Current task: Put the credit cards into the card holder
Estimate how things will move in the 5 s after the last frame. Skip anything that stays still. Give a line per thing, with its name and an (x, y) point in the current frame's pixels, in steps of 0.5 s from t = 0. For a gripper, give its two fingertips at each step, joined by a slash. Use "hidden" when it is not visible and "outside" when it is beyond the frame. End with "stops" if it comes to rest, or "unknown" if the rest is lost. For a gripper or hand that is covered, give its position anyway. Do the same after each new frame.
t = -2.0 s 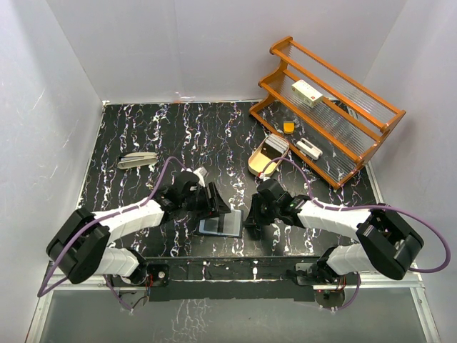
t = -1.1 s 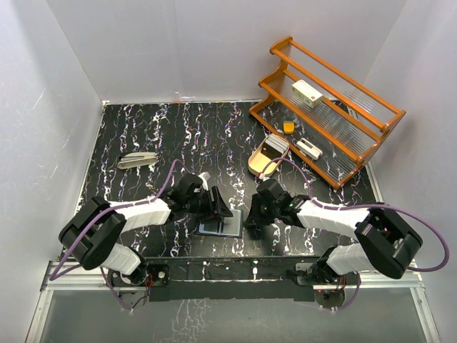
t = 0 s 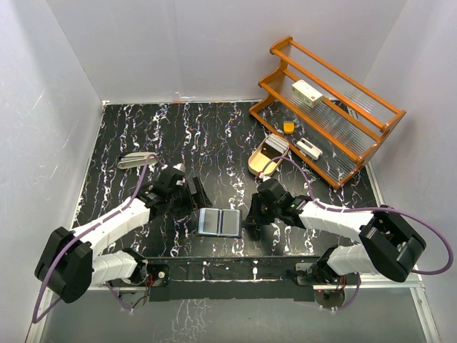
robot's left gripper: (190, 212)/(211, 204) (184, 220)/(206, 212) (196, 221)/(212, 213) (210, 212)/(218, 204) (215, 217)/(221, 210) (193, 209)/(211, 201) (185, 222)/(204, 213) (198, 222)/(212, 212) (215, 218)/(221, 210) (216, 217)/(217, 216) (213, 218)/(215, 217)
robot's right gripper: (246, 221)/(248, 221) (246, 221)/(248, 221) (247, 225)/(248, 225) (242, 224)/(244, 224) (239, 219)/(241, 219) (240, 219)/(242, 219) (240, 219)/(242, 219) (240, 219)/(242, 219) (237, 218)/(239, 218) (235, 217)/(238, 217) (233, 213)/(238, 213)

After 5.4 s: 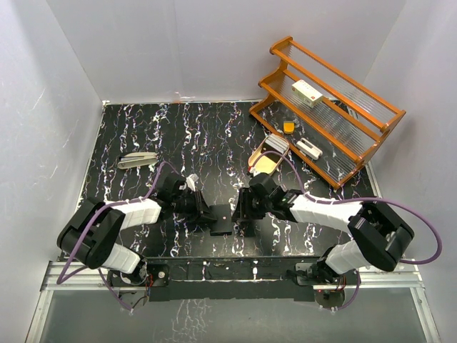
robot's right gripper: (233, 217)/(241, 217) (230, 216)/(238, 216) (227, 218)/(234, 218) (226, 217)/(231, 217) stops

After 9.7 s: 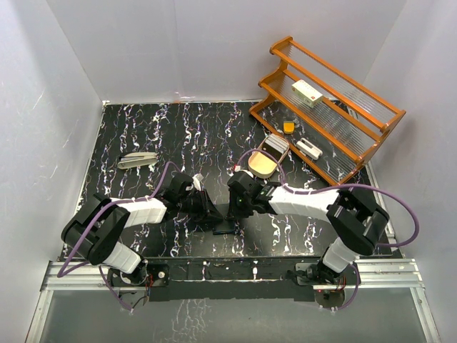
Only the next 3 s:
robot's left gripper: (220, 218)/(222, 217) (221, 218)/(223, 217) (220, 218)/(223, 217) (219, 218)/(222, 217) (204, 203)/(219, 198) (181, 176)/(205, 170) (169, 186)/(192, 182)
robot's right gripper: (228, 216)/(230, 216) (228, 217)/(230, 217) (228, 218)/(230, 218) (228, 218)/(230, 218) (228, 208)/(238, 207) (234, 187)/(260, 186) (245, 180)/(271, 181)

